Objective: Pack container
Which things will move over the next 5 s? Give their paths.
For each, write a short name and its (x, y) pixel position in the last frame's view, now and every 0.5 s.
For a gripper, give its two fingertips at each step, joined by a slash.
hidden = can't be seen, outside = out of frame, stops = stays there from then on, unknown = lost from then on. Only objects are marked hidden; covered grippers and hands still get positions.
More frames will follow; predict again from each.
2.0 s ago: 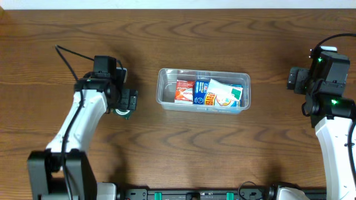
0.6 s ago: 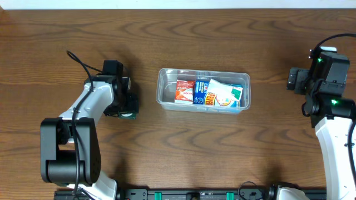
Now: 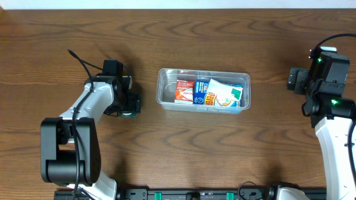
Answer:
green box with white ring logo: (128, 110) (128, 109) (139, 96) (149, 79) (174, 80) hidden hidden hidden hidden (185, 89) (185, 89)
left gripper: (118, 109)/(137, 110) (118, 109)/(136, 110) (137, 89)/(141, 102) (150, 70)/(151, 88) (177, 72)/(174, 90) (185, 77)/(180, 93) (186, 79)/(182, 95) (187, 79)/(185, 96) (188, 79)/(188, 97) (163, 76)/(171, 89) (138, 75)/(151, 83)

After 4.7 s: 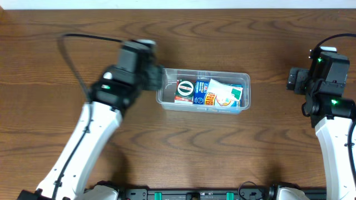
small dark bottle with white cap: (112, 83) (112, 83) (112, 83) (112, 83) (112, 83) (114, 83) (117, 84) (139, 66) (164, 75) (172, 86) (173, 86)
left gripper: (147, 74)/(159, 83) (132, 76)/(146, 82) (116, 78)/(132, 81) (104, 80)/(122, 80) (105, 82)/(120, 82) (107, 83)/(120, 82) (110, 83)/(122, 83) (133, 66)/(143, 70) (158, 73)/(168, 79) (165, 83)/(176, 89) (166, 83)/(177, 88)

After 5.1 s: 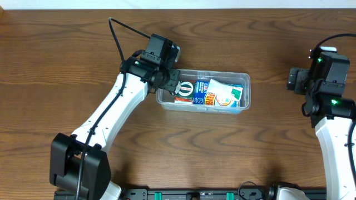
small dark bottle with white cap: (173, 86) hidden hidden (167, 87) (166, 88) (163, 87) stops
left gripper: (166, 83)/(177, 88) (161, 82)/(172, 86) (160, 83)/(172, 87) (161, 86)/(173, 89) (160, 86)/(173, 89) (156, 84)/(175, 87) (151, 84)/(174, 86) (124, 97)/(153, 99) (73, 84)/(117, 81) (72, 91)/(114, 88) (85, 104)/(121, 103)

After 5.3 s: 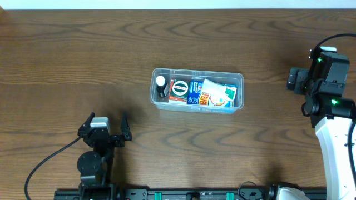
right gripper: (290, 79)/(322, 83) (290, 79)/(322, 83) (290, 79)/(322, 83) (290, 79)/(322, 83) (286, 103)/(319, 107) (273, 108)/(307, 111) (272, 109)/(307, 111) (272, 109)/(306, 111) (267, 110)/(302, 111) (257, 112)/(291, 109) (253, 112)/(287, 108)

